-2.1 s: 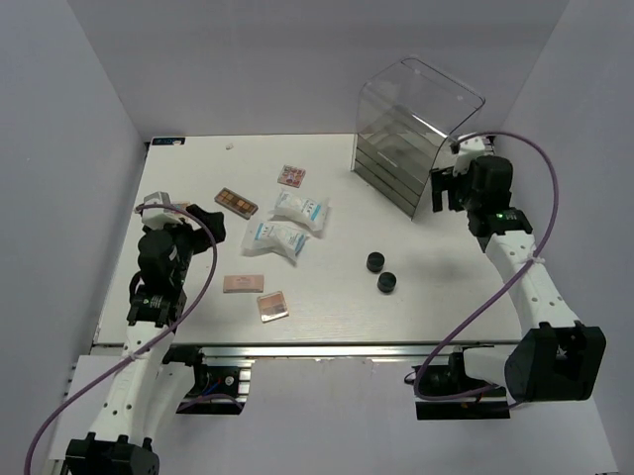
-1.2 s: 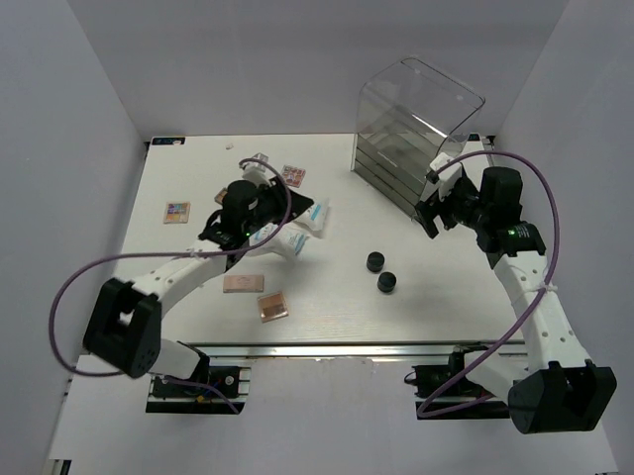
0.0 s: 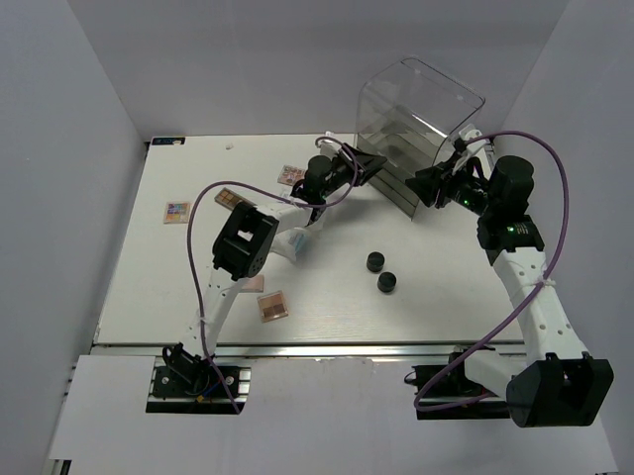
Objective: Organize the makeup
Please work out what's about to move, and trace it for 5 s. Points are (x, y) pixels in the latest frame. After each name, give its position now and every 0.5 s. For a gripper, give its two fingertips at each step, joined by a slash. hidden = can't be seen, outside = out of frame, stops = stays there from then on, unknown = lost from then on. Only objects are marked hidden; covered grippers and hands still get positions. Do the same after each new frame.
clear organizer lid: (409, 121) (409, 121) (409, 121) (409, 121) (410, 120) (411, 119) (409, 118) (410, 111) (411, 105) stops
robot's left gripper: (382, 165)/(385, 158) (385, 165)/(387, 160) (381, 173)/(382, 171) (382, 167)/(383, 162) (386, 157)/(388, 151) (388, 155)/(388, 154) (382, 152)/(382, 151) (378, 145)/(379, 144) (378, 136)/(378, 136) stops
robot's right gripper: (406, 179)/(416, 172) (408, 180)/(417, 173) (408, 182)/(418, 175) (408, 185)/(418, 177) (408, 185)/(418, 177) (408, 185)/(419, 177) (409, 178)/(427, 169) (422, 161)/(438, 161) (419, 169)/(432, 173) (415, 164)/(428, 168) (416, 149)/(426, 152)

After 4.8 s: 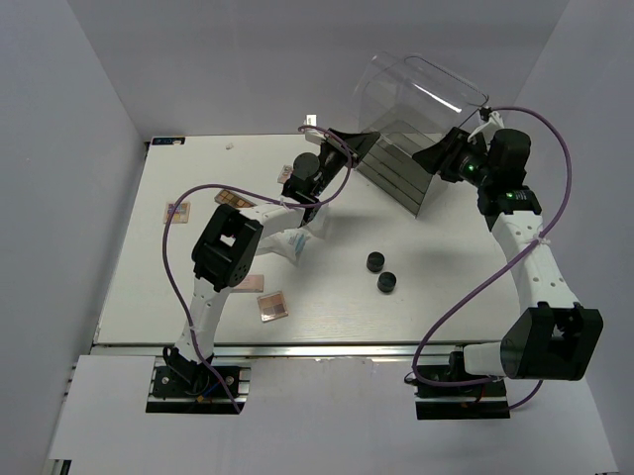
white and blue cotton pad packet: (300, 210) (300, 210) (300, 210) (301, 209) (301, 208) (314, 197) (350, 165) (380, 138) (397, 141) (407, 154) (406, 154)
robot's left gripper: (378, 133)/(378, 132) (376, 132)/(376, 130) (336, 154)/(343, 144) (286, 208)/(301, 189) (288, 215)/(297, 203) (301, 203)/(301, 203) (346, 156)/(346, 156) (373, 142)/(373, 142) (387, 136)/(387, 135) (388, 144)/(391, 134) (360, 158)/(362, 154)
robot's right gripper: (415, 154)/(427, 158) (418, 147)/(422, 148) (417, 146)/(419, 147) (417, 146)/(419, 147) (417, 147)/(419, 147) (417, 147)/(419, 147) (422, 146)/(424, 147) stops

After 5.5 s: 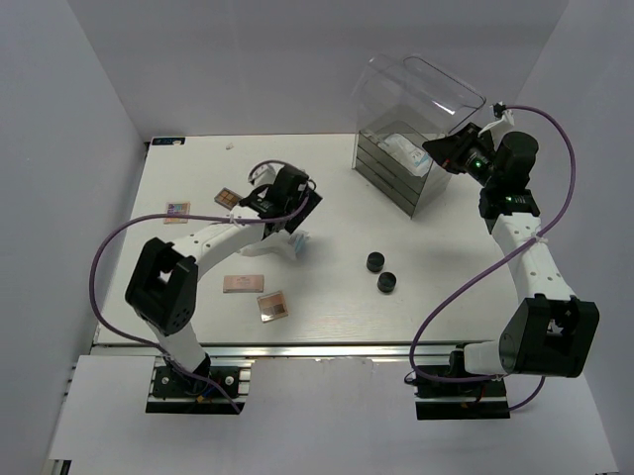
clear organizer lid: (407, 107) (407, 108) (407, 109) (407, 110) (407, 110) (407, 110) (407, 110) (407, 110) (407, 110) (408, 118) (408, 121)
white and blue cotton pad packet: (275, 239) (275, 239) (275, 240) (297, 217) (327, 187) (364, 153) (389, 133) (392, 136) (391, 138) (391, 133) (391, 132)
robot's left gripper: (301, 218)/(318, 199) (266, 245)/(283, 223) (266, 249)/(279, 234) (281, 230)/(281, 230) (319, 193)/(319, 193) (366, 153)/(366, 153) (386, 135)/(387, 134) (387, 139)/(389, 129) (373, 156)/(375, 152) (341, 183)/(345, 177) (363, 172)/(368, 164)
robot's right gripper: (424, 143)/(426, 143) (423, 146)/(425, 147) (423, 148)/(425, 149) (423, 149)/(425, 150) (424, 149)/(426, 150) (424, 149)/(426, 149) (424, 148)/(426, 149) (423, 149)/(425, 149) (423, 149)/(425, 150) (423, 163)/(436, 163) (432, 190)/(432, 190)

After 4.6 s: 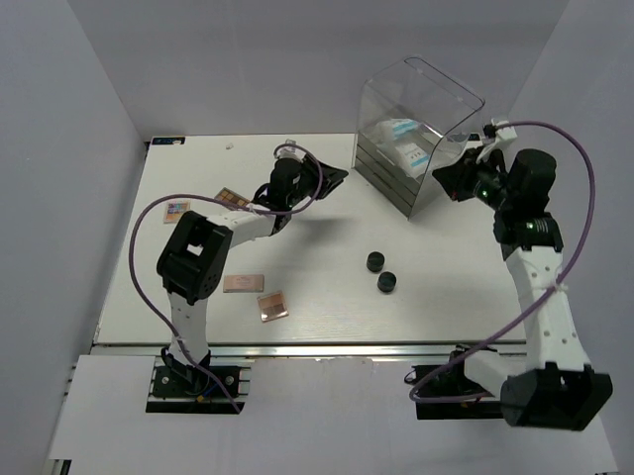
clear organizer drawer: (394, 176) (394, 176) (394, 176) (394, 176) (392, 177) (379, 181) stops
small round black jar: (386, 283) (386, 283) (386, 283) (386, 283) (386, 283) (386, 283) (386, 283) (386, 283) (386, 283) (384, 275) (378, 211)
robot's left gripper: (342, 179)/(347, 173) (366, 176)/(370, 167) (375, 169)/(378, 161) (380, 170)/(382, 167) (378, 169)/(378, 169) (360, 183)/(360, 183) (348, 191)/(355, 178) (305, 199)/(328, 187) (266, 233)/(294, 224) (260, 237)/(288, 230) (267, 241)/(294, 236)
robot's right gripper: (434, 171)/(435, 171) (431, 193)/(431, 193) (430, 192)/(430, 192) (429, 191)/(429, 191) (427, 192)/(427, 192) (412, 212)/(421, 204) (382, 284)/(394, 260) (379, 293)/(398, 274) (381, 288)/(393, 277) (381, 285)/(389, 272) (363, 205)/(376, 195)

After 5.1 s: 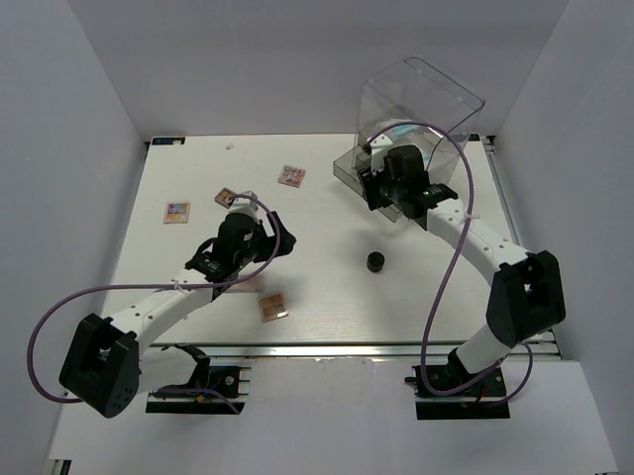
small round black jar: (375, 262) (375, 262) (375, 262) (375, 262) (375, 262) (374, 262) (367, 251) (352, 213) (346, 179) (350, 162) (355, 159)
robot's left gripper: (267, 244)/(294, 238) (269, 243)/(296, 236) (296, 241)/(320, 241) (348, 250)/(368, 259) (372, 247)/(398, 260) (362, 253)/(380, 262) (355, 251)/(371, 258) (341, 209)/(358, 209) (337, 169)/(350, 163) (346, 162)/(357, 154) (348, 161)/(361, 150)
robot's right gripper: (365, 195)/(380, 187) (381, 186)/(398, 184) (375, 185)/(397, 183) (391, 183)/(391, 183) (425, 188)/(425, 188) (433, 188)/(433, 188) (428, 196)/(436, 193) (413, 220)/(431, 208) (409, 230)/(426, 219) (408, 235)/(424, 225) (406, 237)/(424, 225)

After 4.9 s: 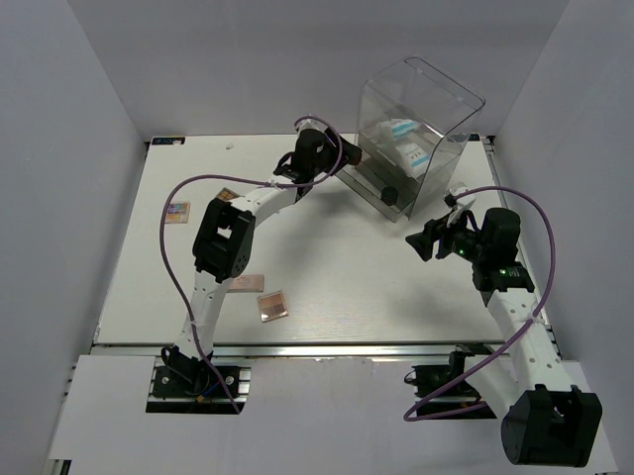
clear organizer drawer: (376, 183) (376, 183) (376, 183) (379, 181) (386, 177) (392, 176) stops
small round black jar: (389, 196) (389, 196) (389, 196) (390, 194) (393, 188) (400, 185) stops
small round black jar: (354, 156) (360, 170) (357, 167) (357, 162) (364, 156) (369, 154) stops
robot's left gripper: (349, 159)/(360, 149) (352, 153)/(359, 147) (323, 172)/(323, 172) (344, 185)/(344, 185) (364, 177)/(364, 177) (373, 174)/(373, 174) (376, 173)/(376, 173) (376, 171)/(378, 168) (375, 175)/(378, 167) stops
robot's right gripper: (407, 236)/(425, 225) (407, 236)/(422, 226) (408, 235)/(409, 235) (411, 229)/(412, 228) stops

